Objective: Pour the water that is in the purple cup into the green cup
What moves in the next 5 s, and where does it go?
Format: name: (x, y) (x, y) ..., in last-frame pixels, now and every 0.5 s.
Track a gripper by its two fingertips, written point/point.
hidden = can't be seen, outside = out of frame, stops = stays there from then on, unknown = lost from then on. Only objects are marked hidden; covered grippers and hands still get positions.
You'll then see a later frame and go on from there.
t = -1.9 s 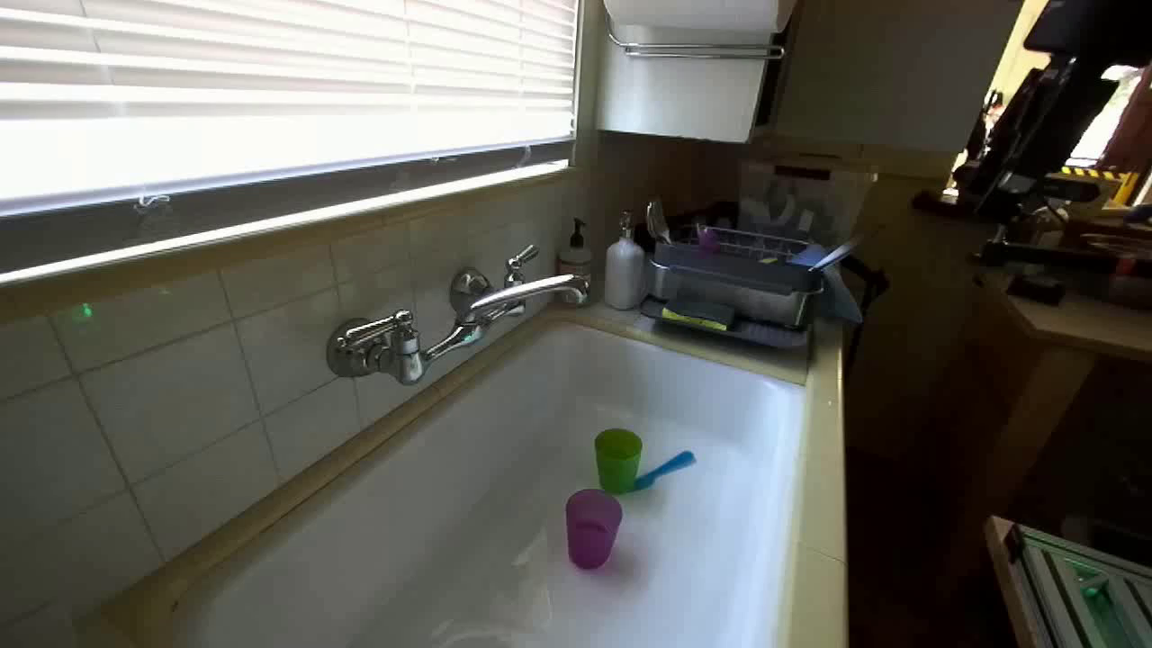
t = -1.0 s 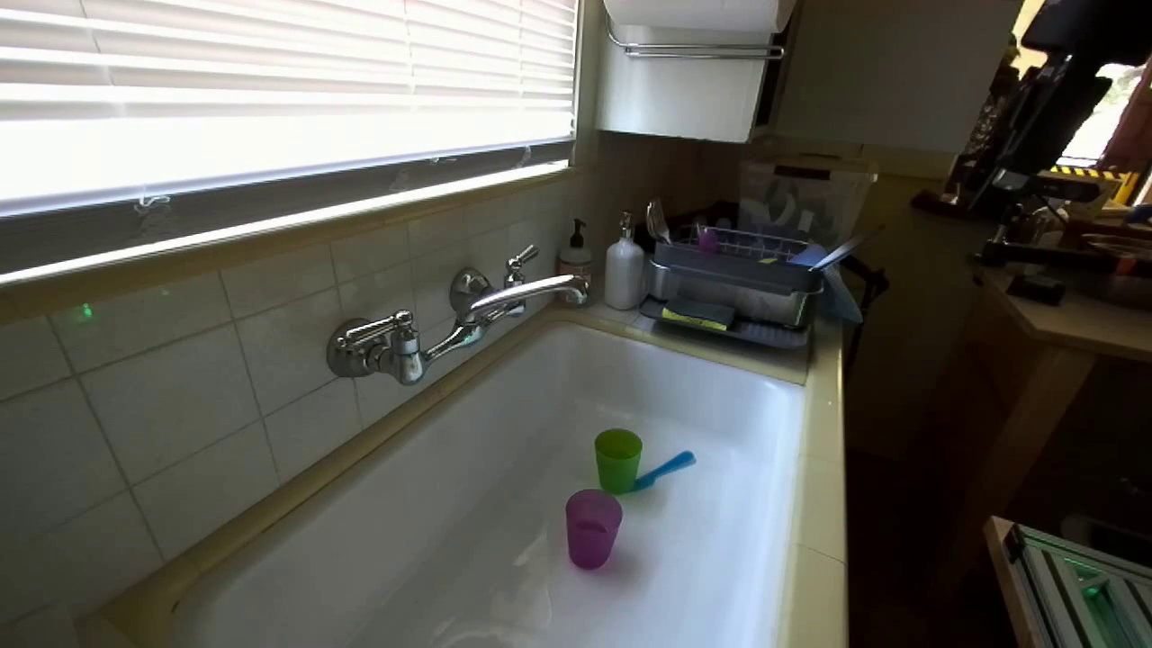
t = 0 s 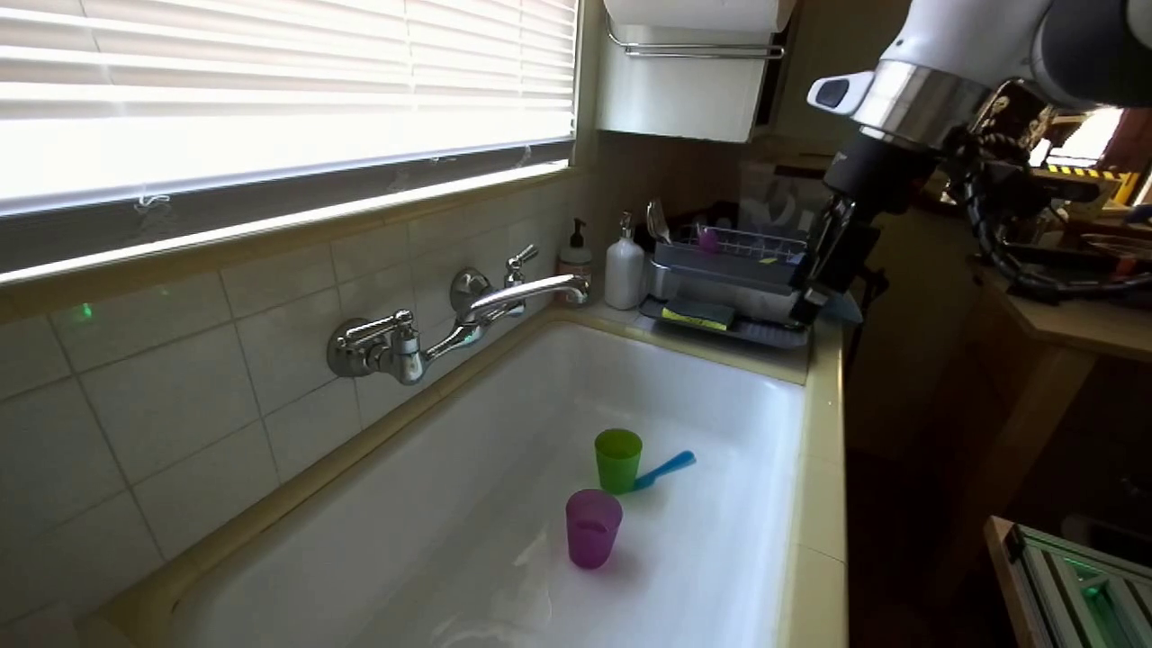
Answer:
gripper: (796, 289)/(798, 320) (790, 298)/(795, 331) (746, 334)/(749, 370) (702, 396)/(705, 435) (671, 424)/(672, 462) (661, 426)/(659, 463) (647, 433)/(638, 471) (623, 462)/(610, 502) (606, 475)/(590, 516) (598, 482)/(581, 519) (586, 499)/(579, 514)

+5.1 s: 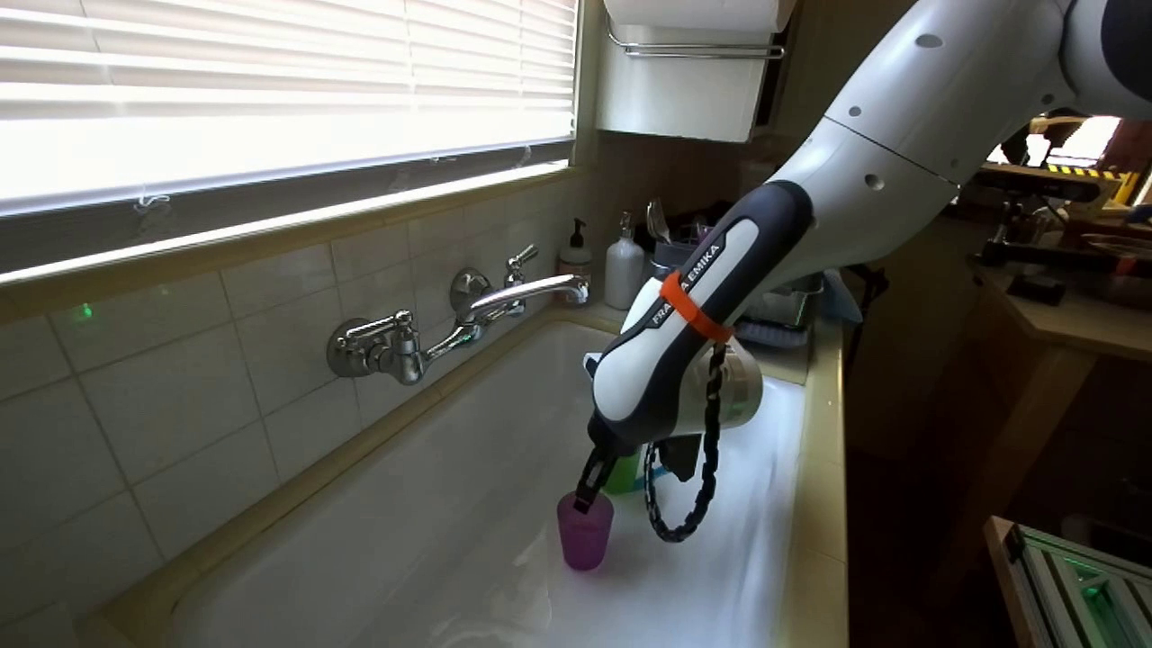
purple cup: (585, 529) (574, 527) (568, 522) (577, 511) (619, 508) (658, 472) (683, 435) (699, 403) (698, 382) (687, 378) (676, 379)
gripper: (584, 502)/(580, 510) (582, 504)/(581, 506) (571, 498)/(570, 501) (579, 486)/(578, 488) (619, 482)/(619, 485) (657, 450)/(657, 453) (685, 411)/(684, 414) (703, 384)/(703, 386) (702, 359)/(701, 361) (691, 355)/(691, 358) (676, 357)/(676, 360)

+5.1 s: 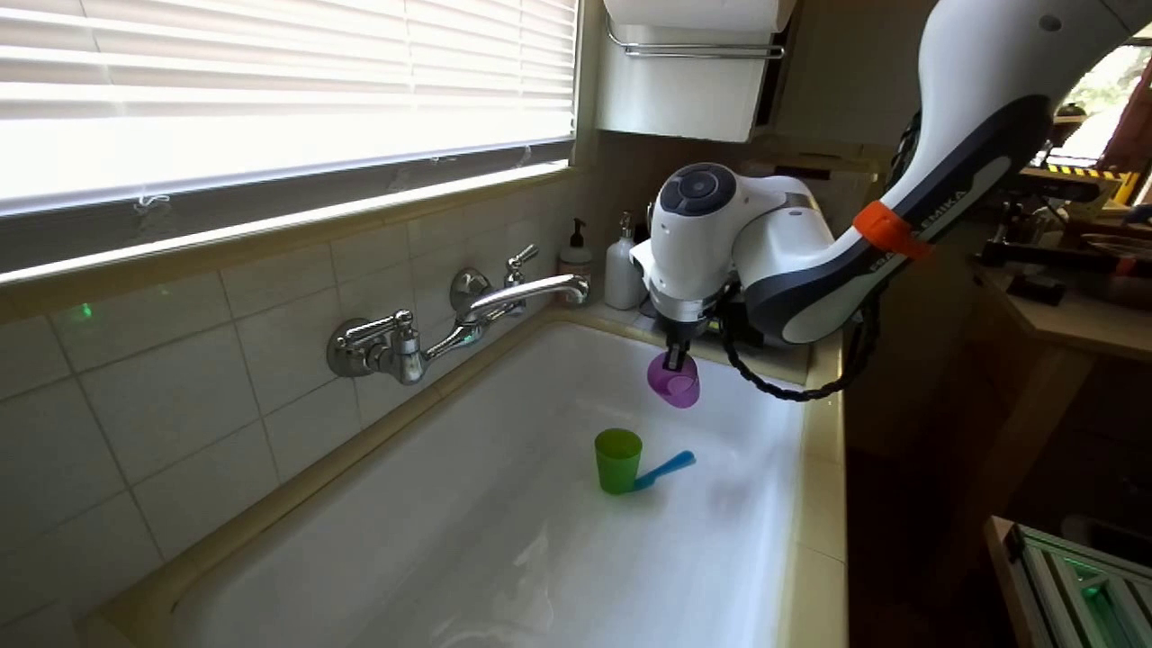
gripper: (676, 358)/(675, 360) (675, 358)/(674, 361) (674, 356)/(673, 359) (666, 352)/(665, 354) (659, 353)/(659, 356) (657, 352)/(656, 355) (652, 351)/(651, 354) (654, 348)/(654, 351) (656, 348)/(655, 352) (660, 349)/(659, 352) (652, 361)/(652, 364)

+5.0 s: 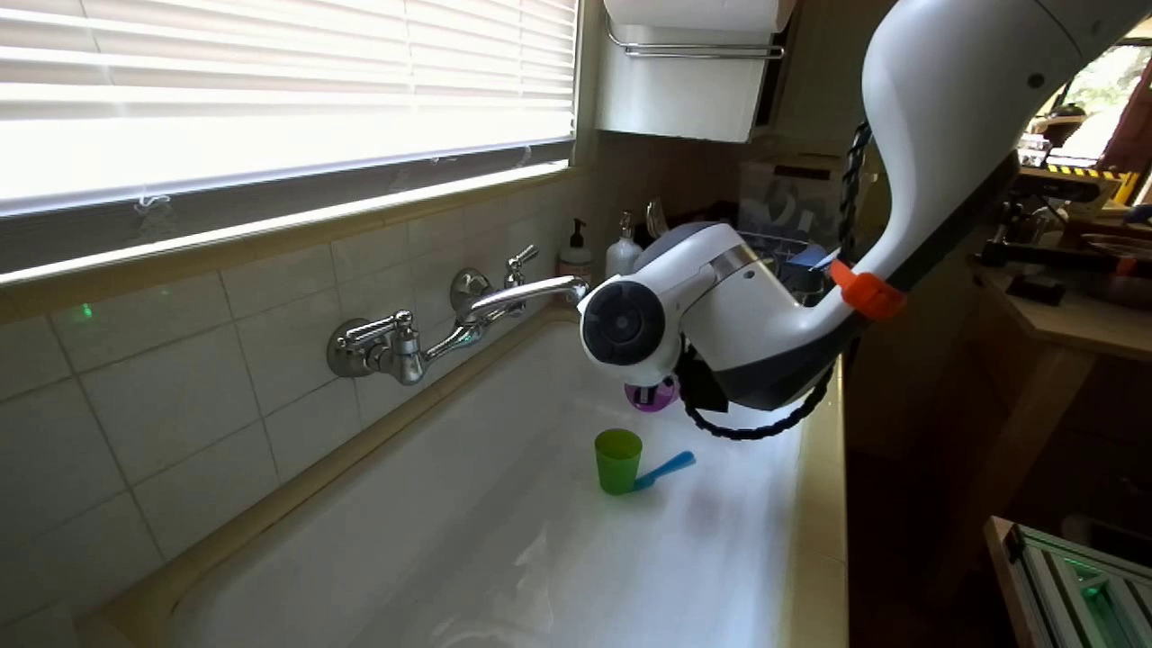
gripper: (652, 361)/(652, 364) (652, 363)/(652, 366) (653, 358)/(653, 362) (650, 350)/(649, 354) (647, 349)/(647, 352) (644, 346)/(644, 349) (639, 343)/(639, 346) stops

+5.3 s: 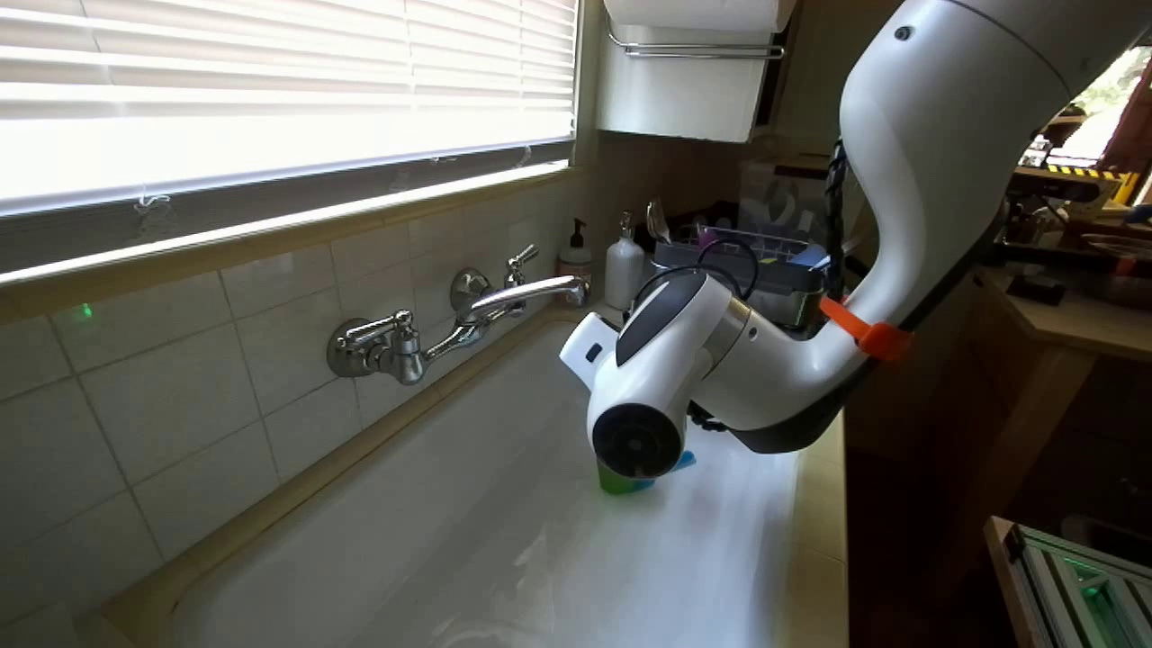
purple cup: hidden hidden hidden hidden hidden (578, 492) (585, 524) (583, 545) stops
gripper: (635, 337)/(636, 340) (632, 339)/(633, 342) (620, 351)/(620, 354) (592, 380)/(592, 383) (567, 427)/(568, 431) (571, 463)/(571, 467) (581, 502)/(581, 505) (578, 519)/(578, 522) (571, 509)/(572, 513) (572, 513)/(574, 521) (577, 488)/(585, 528)

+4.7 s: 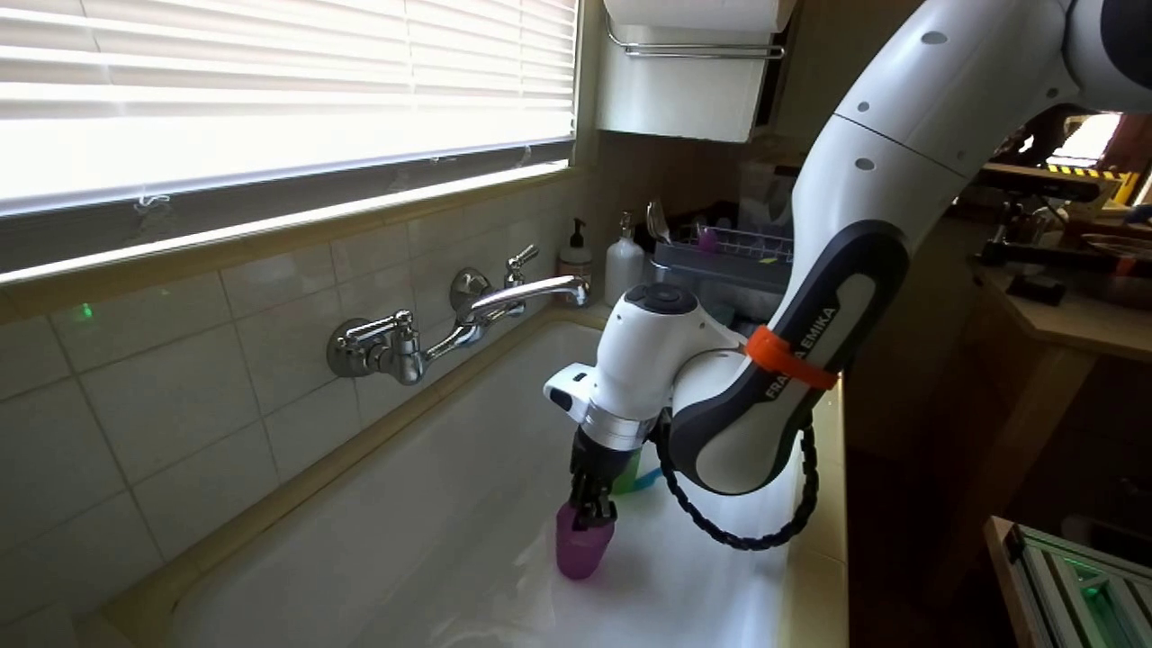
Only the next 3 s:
gripper: (573, 508)/(578, 527) (575, 480)/(586, 529) (569, 467)/(580, 522) (570, 448)/(576, 503) (586, 445)/(584, 501) (619, 434)/(600, 484) (652, 424)/(625, 468)

